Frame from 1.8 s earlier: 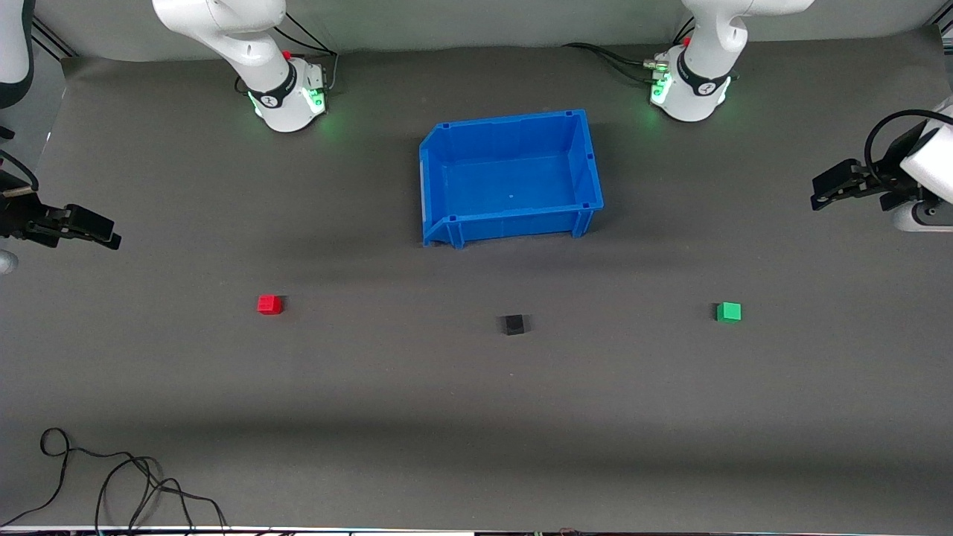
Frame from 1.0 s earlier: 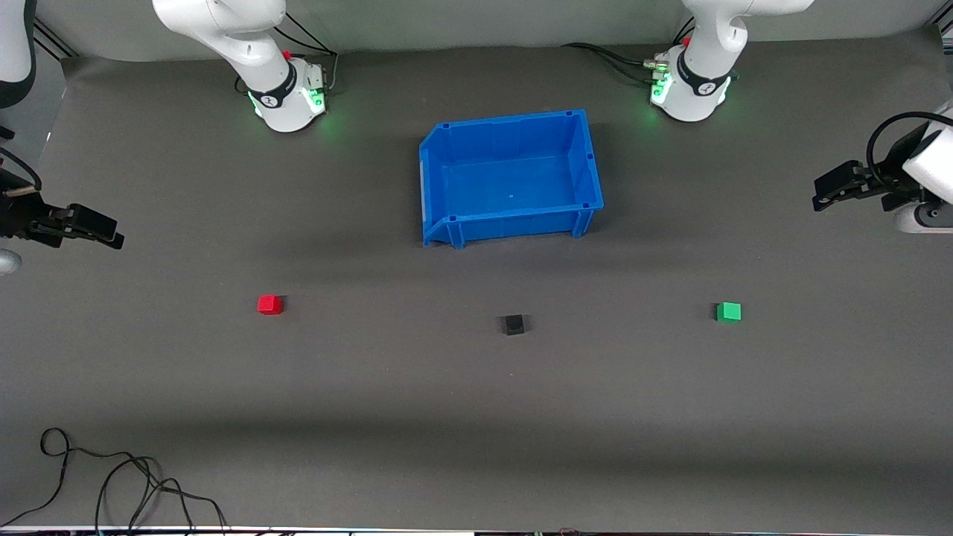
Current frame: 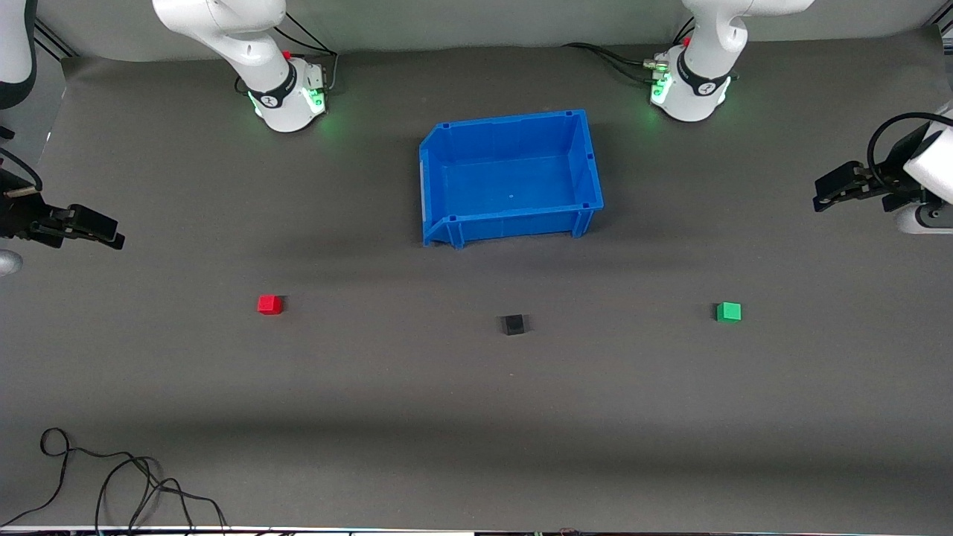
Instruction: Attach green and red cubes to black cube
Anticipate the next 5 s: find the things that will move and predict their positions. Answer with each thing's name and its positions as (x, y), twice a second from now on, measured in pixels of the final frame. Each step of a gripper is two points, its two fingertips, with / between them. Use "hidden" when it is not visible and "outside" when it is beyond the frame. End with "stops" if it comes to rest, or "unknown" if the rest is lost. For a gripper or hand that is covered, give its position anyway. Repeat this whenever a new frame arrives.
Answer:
robot's left gripper: (819, 206)/(882, 205) (833, 213)/(894, 207) (823, 239)/(858, 203) (790, 276)/(802, 231) (763, 302)/(759, 259) (750, 314)/(743, 275) (737, 319)/(731, 282) (734, 323)/(728, 287) (731, 317)/(728, 303) (735, 326)/(732, 311) (734, 338)/(731, 322)
robot's right gripper: (64, 242)/(120, 244) (67, 243)/(123, 244) (114, 256)/(163, 256) (171, 279)/(214, 280) (207, 300)/(245, 302) (235, 312)/(272, 313) (251, 316)/(285, 317) (255, 311)/(288, 313) (258, 310)/(285, 312) (262, 309)/(280, 310) (259, 310)/(274, 312)

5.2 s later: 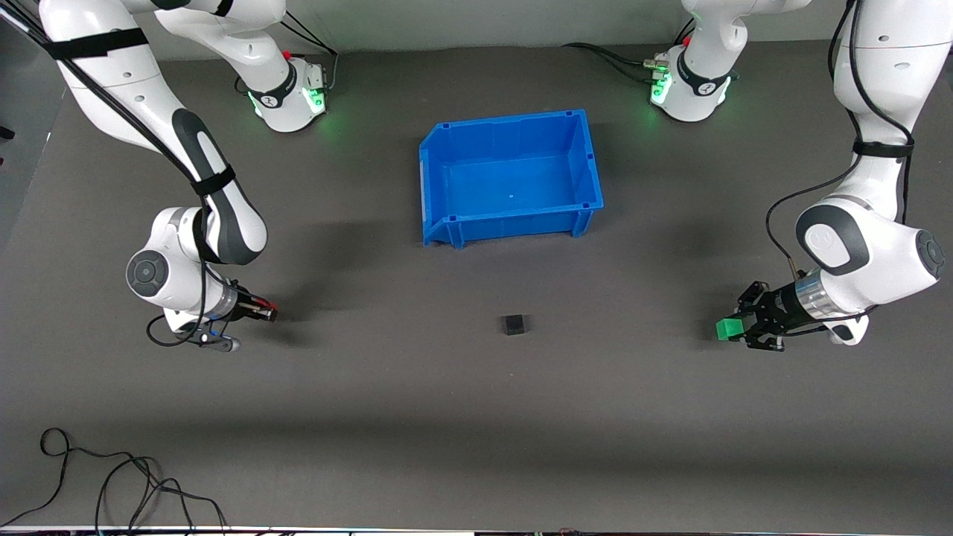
red cube: (262, 307) (294, 319) (344, 338) (403, 348) (451, 338) (464, 336) (476, 334) (486, 332) stops
green cube: (728, 329) (709, 334) (637, 338) (582, 331) (549, 320) (543, 321) (537, 322) (532, 324) (527, 327) (522, 330) (521, 334)
robot's left gripper: (733, 338)/(729, 323) (715, 343)/(711, 327) (640, 349)/(637, 333) (583, 341)/(579, 325) (550, 329)/(547, 314) (542, 326)/(539, 311) (539, 332)/(536, 318) (536, 332)/(533, 317) (528, 331)/(525, 316) (524, 339)/(521, 325) (536, 354)/(529, 318)
robot's right gripper: (258, 313)/(272, 317) (286, 317)/(296, 329) (340, 334)/(344, 350) (404, 343)/(405, 360) (451, 331)/(450, 347) (474, 325)/(474, 341) (477, 330)/(477, 346) (486, 326)/(486, 342) (486, 326)/(486, 342) (486, 327)/(486, 343) (486, 325)/(486, 355)

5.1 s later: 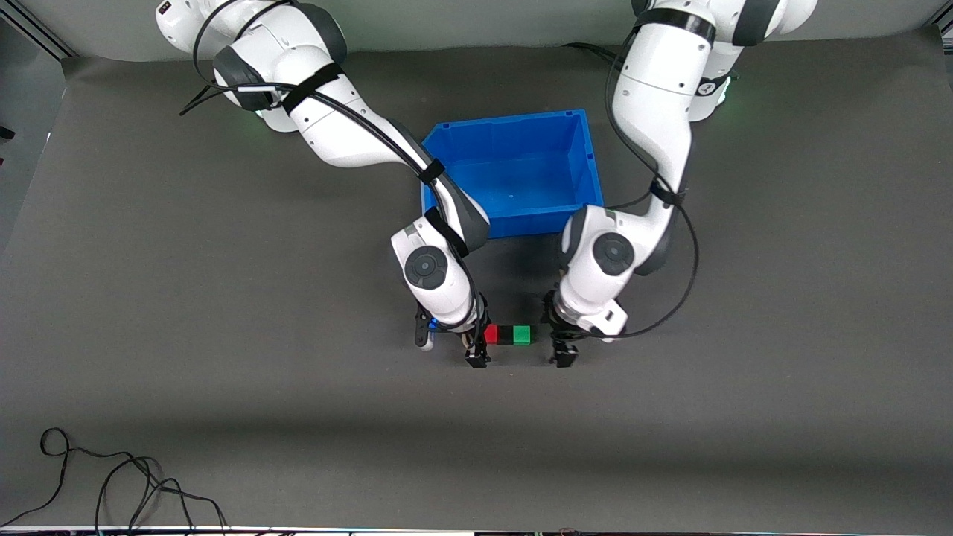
robot's left gripper: (551, 360)/(542, 323) (616, 364)/(617, 324) (714, 342)/(734, 304) (786, 283)/(825, 261) (836, 254)/(889, 246) (840, 239)/(898, 233) (818, 232)/(879, 230) (807, 211)/(868, 211) (807, 206)/(869, 206) (812, 204)/(876, 203) (810, 201)/(874, 200)
robot's right gripper: (487, 324)/(486, 359) (462, 335)/(462, 373) (363, 295)/(375, 340) (203, 237)/(233, 275) (93, 227)/(142, 242) (77, 238)/(125, 245) (74, 231)/(122, 238) stops

